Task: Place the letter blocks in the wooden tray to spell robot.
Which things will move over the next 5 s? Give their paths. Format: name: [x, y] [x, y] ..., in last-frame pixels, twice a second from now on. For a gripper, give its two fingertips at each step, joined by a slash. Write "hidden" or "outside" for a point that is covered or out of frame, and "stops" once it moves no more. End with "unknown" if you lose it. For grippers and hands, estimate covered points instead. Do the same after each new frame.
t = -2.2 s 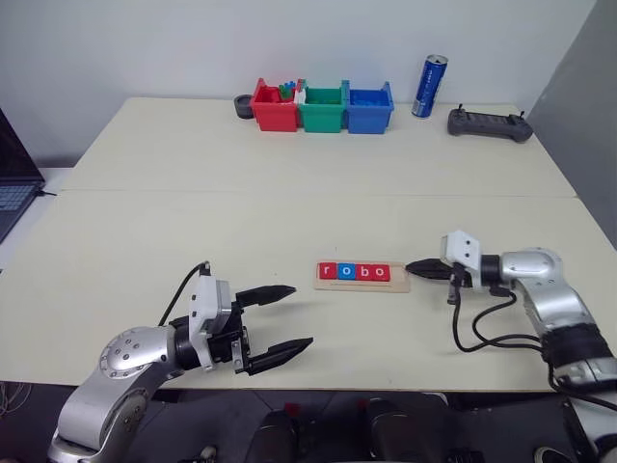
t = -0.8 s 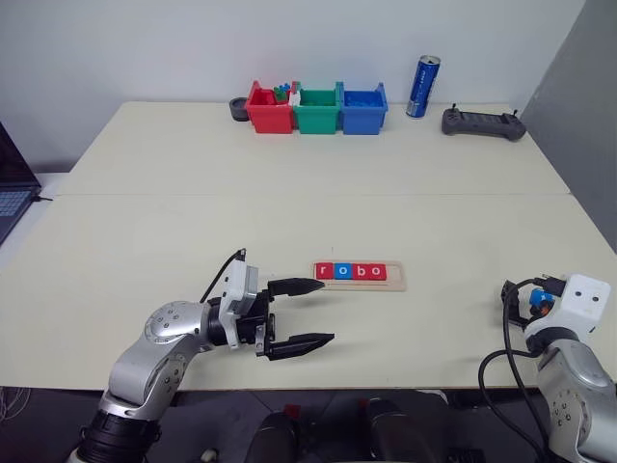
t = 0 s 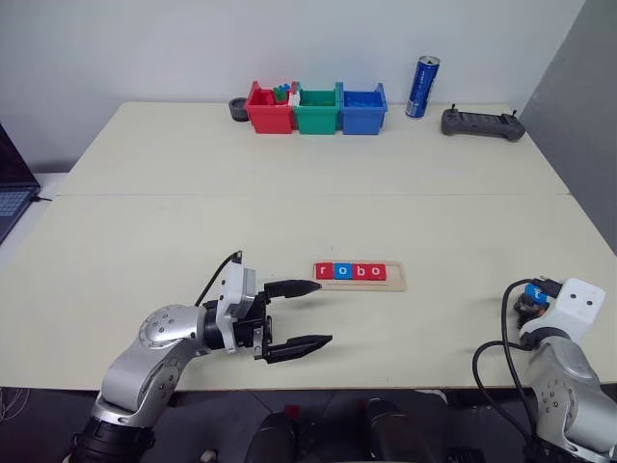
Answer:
blue letter t block: [536, 294] [465, 281] [431, 281] [424, 284] [422, 283] [424, 283] [423, 283] [409, 277] [395, 272] stops
left gripper: [322, 286]/[333, 337] [322, 287]/[334, 338] [315, 287]/[327, 338] [316, 287]/[328, 339] [320, 286]/[332, 337] [314, 290]/[326, 340] [315, 287]/[328, 339] [313, 288]/[326, 339] [311, 288]/[325, 339] stops
right gripper: [540, 289]/[521, 301] [469, 277]/[456, 287] [432, 274]/[416, 287] [429, 271]/[409, 292] [444, 260]/[437, 301] [425, 266]/[426, 306] [422, 268]/[424, 295] [409, 265]/[410, 288] [395, 261]/[396, 281] [392, 257]/[394, 282] [392, 250]/[396, 285]

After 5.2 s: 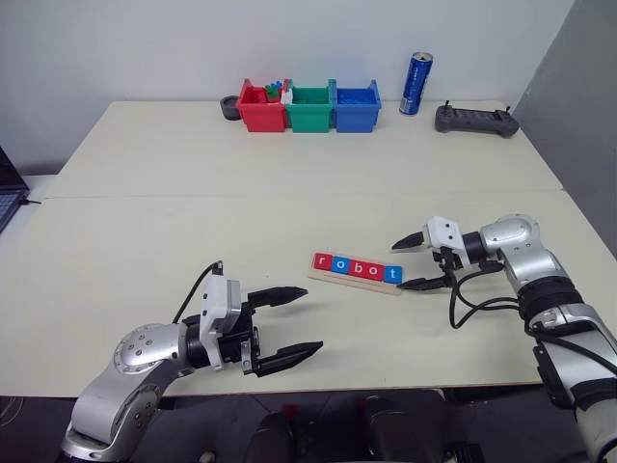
right gripper: [391, 248]/[396, 287] [401, 257]/[402, 278] [403, 271]/[403, 277] [400, 270]/[400, 273] [396, 272]/[396, 275] [393, 283]/[394, 286] [387, 298]/[387, 301] [389, 293]/[389, 296] [391, 290]/[391, 293] [393, 286]/[393, 288] [393, 284]/[393, 286]

